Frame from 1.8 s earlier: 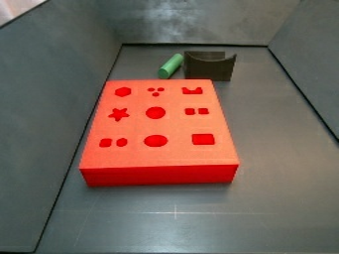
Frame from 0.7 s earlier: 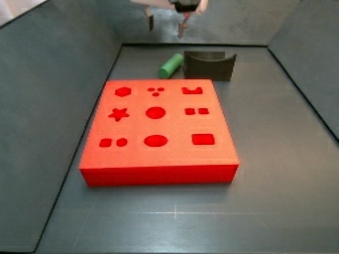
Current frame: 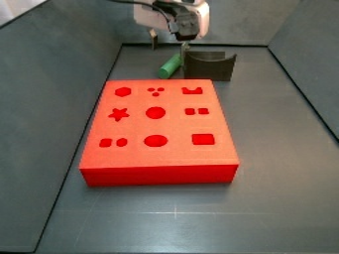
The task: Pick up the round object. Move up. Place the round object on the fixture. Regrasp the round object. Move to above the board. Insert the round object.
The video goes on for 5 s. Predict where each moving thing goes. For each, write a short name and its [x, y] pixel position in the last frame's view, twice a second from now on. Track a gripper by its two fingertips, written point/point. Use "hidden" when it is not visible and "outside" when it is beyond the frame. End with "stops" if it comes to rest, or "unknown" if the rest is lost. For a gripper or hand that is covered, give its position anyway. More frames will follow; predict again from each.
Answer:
green cylinder: [171, 66] [171, 66] [171, 66] [163, 64] [162, 63] [162, 52] [162, 41] [163, 22] [164, 5] hidden hidden
gripper: [183, 57]/[158, 51] [182, 64]/[158, 58] [182, 67]/[157, 60] [174, 65]/[163, 62] [173, 64]/[162, 61] [176, 59]/[165, 56] [175, 44]/[164, 41] [177, 26]/[164, 24] [177, 3]/[163, 1] outside outside

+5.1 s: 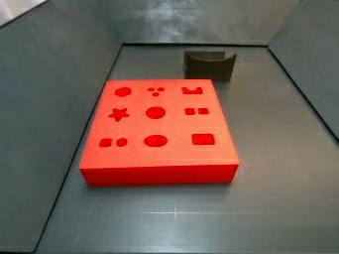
green cylinder: hidden [215, 2] [211, 1] [212, 9] [211, 29] [210, 50] [209, 56] stops
gripper: outside [221, 3]/[205, 4] [220, 3]/[204, 3] [218, 12]/[203, 12] [215, 41]/[201, 41] [215, 62]/[201, 61] [224, 60]/[195, 60] [229, 39]/[197, 39] [235, 20]/[201, 18] [243, 2]/outside [242, 3]/outside

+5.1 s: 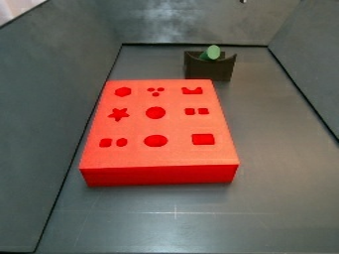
green cylinder: [208, 57] [208, 57] [208, 57] [208, 57] [208, 57] [208, 57] [208, 57] [208, 57] [208, 57] [218, 31] [223, 6]
gripper: [242, 3]/outside [240, 1]/outside outside outside outside [227, 25]/[194, 25] [224, 46]/[193, 47] [224, 56]/[194, 57] [216, 56]/[202, 57] [225, 32]/[211, 32] [233, 3]/[218, 3]

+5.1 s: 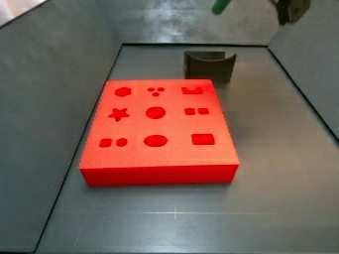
green cylinder: [224, 2] hidden hidden hidden hidden hidden [161, 2] [161, 4] [158, 4] [156, 5] [156, 6]

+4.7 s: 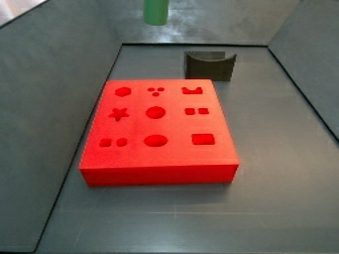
green cylinder: [156, 5] [156, 7] [157, 15] [165, 43] [168, 66] [165, 76] [163, 78] [161, 79] [159, 82] [158, 86] [157, 88]
gripper: outside outside outside [185, 33]/[158, 29] [183, 62]/[159, 59] [180, 72]/[156, 69] [177, 74]/[153, 71] [174, 77]/[151, 74] [173, 77]/[150, 74] [171, 83]/[149, 80] [171, 84]/[148, 81]

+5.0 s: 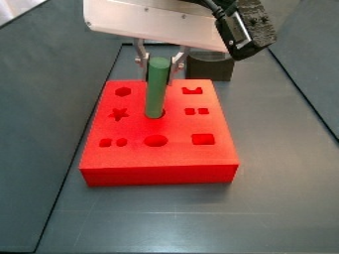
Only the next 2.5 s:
green cylinder: [157, 88] [157, 88] [157, 88] [157, 95] [157, 101] [158, 110]
gripper: [171, 84]/[148, 81] [171, 84]/[148, 81] [171, 84]/[149, 81] [170, 92]/[148, 90] [171, 99]/[149, 96] [170, 106]/[149, 105]

